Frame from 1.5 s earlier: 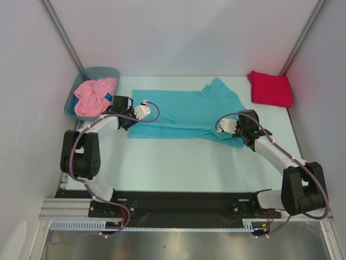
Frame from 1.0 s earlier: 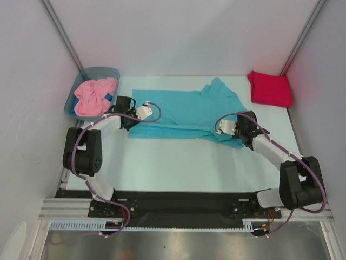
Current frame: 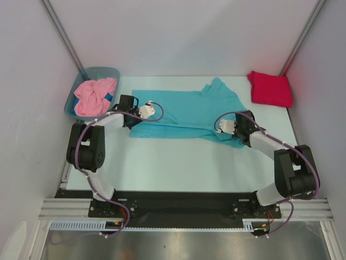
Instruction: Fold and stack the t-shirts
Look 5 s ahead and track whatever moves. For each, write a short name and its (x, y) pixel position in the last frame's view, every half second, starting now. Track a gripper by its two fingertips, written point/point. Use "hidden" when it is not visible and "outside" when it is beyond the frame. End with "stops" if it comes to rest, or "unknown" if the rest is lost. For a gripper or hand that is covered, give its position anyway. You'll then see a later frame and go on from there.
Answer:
robot's left gripper: (134, 122)/(134, 122) (135, 122)/(135, 122) (134, 120)/(134, 120) (134, 119)/(134, 119) (134, 119)/(134, 119) (128, 105)/(135, 119) (124, 106)/(132, 121) (126, 103)/(134, 119) (138, 119)/(140, 136) (138, 123)/(139, 140) (139, 121)/(140, 133)
robot's right gripper: (250, 129)/(250, 129) (250, 128)/(250, 128) (250, 127)/(250, 127) (250, 128)/(250, 128) (253, 127)/(253, 127) (253, 131)/(254, 126) (254, 132)/(257, 122) (239, 135)/(241, 126) (238, 144)/(239, 135) (239, 141)/(240, 133) (242, 139)/(244, 131)

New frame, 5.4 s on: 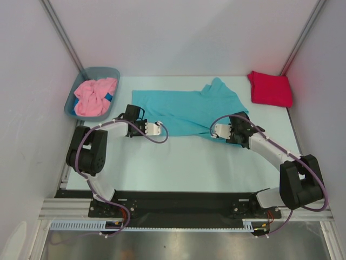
robot's left gripper: (139, 131)/(139, 131) (139, 130)/(139, 130) (139, 131)/(139, 131) (138, 131)/(138, 131) (138, 131)/(138, 131) (138, 131)/(138, 131) (137, 132)/(137, 132) (137, 125)/(135, 137) (133, 108)/(136, 125) (139, 112)/(145, 128) (139, 113)/(145, 129)
robot's right gripper: (245, 138)/(246, 131) (238, 147)/(239, 138) (235, 156)/(235, 149) (235, 145)/(235, 142) (240, 142)/(240, 141) (243, 140)/(243, 140) (249, 140)/(249, 140) (251, 143)/(255, 131) (231, 123)/(242, 110) (217, 132)/(224, 122) (220, 131)/(225, 122)

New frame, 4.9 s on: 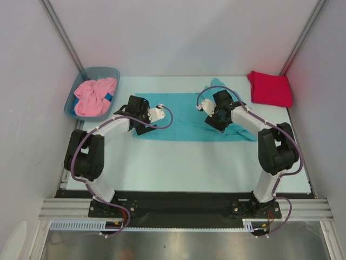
robot's left gripper: (139, 113)/(145, 129) (138, 113)/(144, 129) (137, 112)/(145, 126) (134, 112)/(142, 126) stops
robot's right gripper: (219, 130)/(225, 121) (221, 136)/(225, 127) (221, 135)/(226, 126) (222, 136)/(227, 125) (224, 138)/(228, 131) (222, 138)/(225, 133) (222, 133)/(222, 133) (224, 123)/(224, 123) (221, 110)/(221, 110) (215, 111)/(217, 104) (225, 115)/(233, 103)

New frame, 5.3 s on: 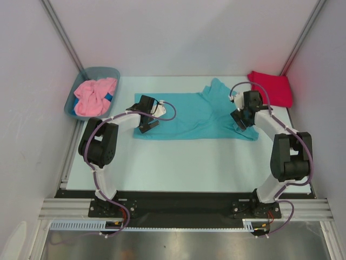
robot's right gripper: (243, 127)/(255, 119) (241, 132)/(252, 127) (240, 137)/(250, 132) (234, 122)/(243, 121) (237, 111)/(245, 111) (240, 114)/(247, 115) (240, 114)/(246, 115) (240, 113)/(244, 114) (238, 114)/(241, 115) (241, 114)/(241, 114) (244, 99)/(244, 99)

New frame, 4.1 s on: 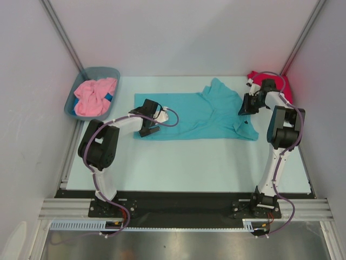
robot's right gripper: (239, 114)/(240, 114) (242, 111)/(242, 111) (243, 100)/(243, 100) (241, 100)/(241, 100) (239, 99)/(239, 99) (237, 97)/(237, 97) (235, 100)/(243, 96) (215, 104)/(221, 101) (215, 111)/(220, 109) (213, 110)/(218, 108) (214, 111)/(217, 110)

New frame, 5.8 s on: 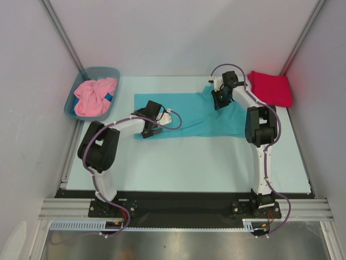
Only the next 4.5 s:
robot's left gripper: (139, 116)/(145, 132) (139, 116)/(145, 131) (139, 115)/(145, 131) (140, 115)/(145, 131) (140, 115)/(146, 131) (137, 112)/(144, 127) (133, 112)/(141, 127) (132, 114)/(139, 128) (129, 114)/(136, 129) (123, 106)/(130, 122)
robot's right gripper: (215, 109)/(216, 109) (216, 108)/(216, 108) (215, 106)/(215, 106) (214, 103)/(214, 103) (211, 102)/(211, 102) (211, 102)/(211, 102) (211, 101)/(211, 101) (208, 102)/(208, 102) (210, 108)/(218, 102) (230, 122)/(236, 115)

